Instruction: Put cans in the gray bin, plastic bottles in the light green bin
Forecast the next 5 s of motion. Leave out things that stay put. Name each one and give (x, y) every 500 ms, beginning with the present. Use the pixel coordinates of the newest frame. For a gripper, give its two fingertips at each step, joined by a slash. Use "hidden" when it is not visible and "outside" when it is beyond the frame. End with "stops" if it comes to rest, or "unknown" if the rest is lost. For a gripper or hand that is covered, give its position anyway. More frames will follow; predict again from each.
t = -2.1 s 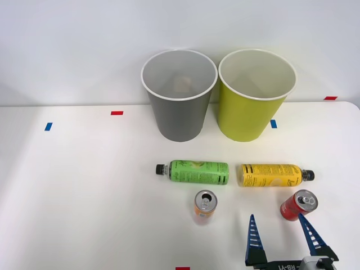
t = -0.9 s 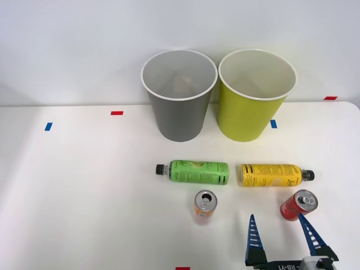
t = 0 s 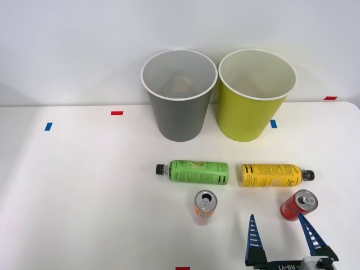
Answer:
robot's right gripper: (254, 217)/(298, 216) (254, 217)/(299, 216) (254, 217)/(298, 216) (254, 217)/(299, 216) (254, 217)/(298, 216) (254, 217)/(299, 216) (254, 217)/(298, 216) (254, 224)/(297, 223) (282, 226)/(327, 231) (288, 221)/(333, 225) (287, 212)/(331, 216)

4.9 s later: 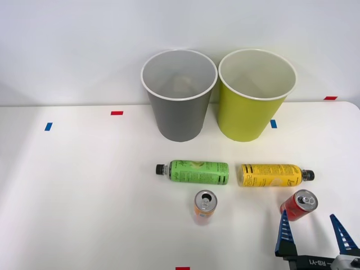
red soda can: (299, 205) (299, 205) (299, 205) (300, 205) (296, 206) (280, 175) (259, 133) (238, 91) (207, 60) (185, 49) (179, 51)
robot's right gripper: (287, 213)/(331, 217) (283, 205)/(326, 208) (282, 198)/(323, 201) (292, 197)/(309, 198) (296, 197)/(297, 197) (288, 176)/(289, 176) (271, 131)/(272, 131) (241, 77)/(241, 77) (207, 45)/(207, 45) (181, 36)/(181, 36) (162, 41)/(188, 36)

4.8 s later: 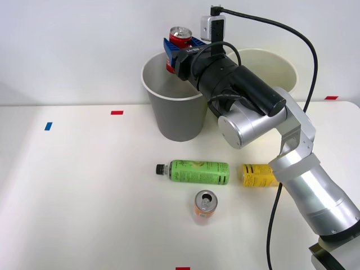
robot's right gripper: (168, 40)/(184, 38) (165, 46)/(202, 37) (206, 72)/(247, 56) (254, 111)/(296, 102) (290, 153)/(331, 158) (310, 179)/(353, 190) (308, 189)/(347, 202) (298, 203)/(344, 209) (289, 237)/(336, 240) (287, 246)/(335, 250) (286, 247)/(335, 251)

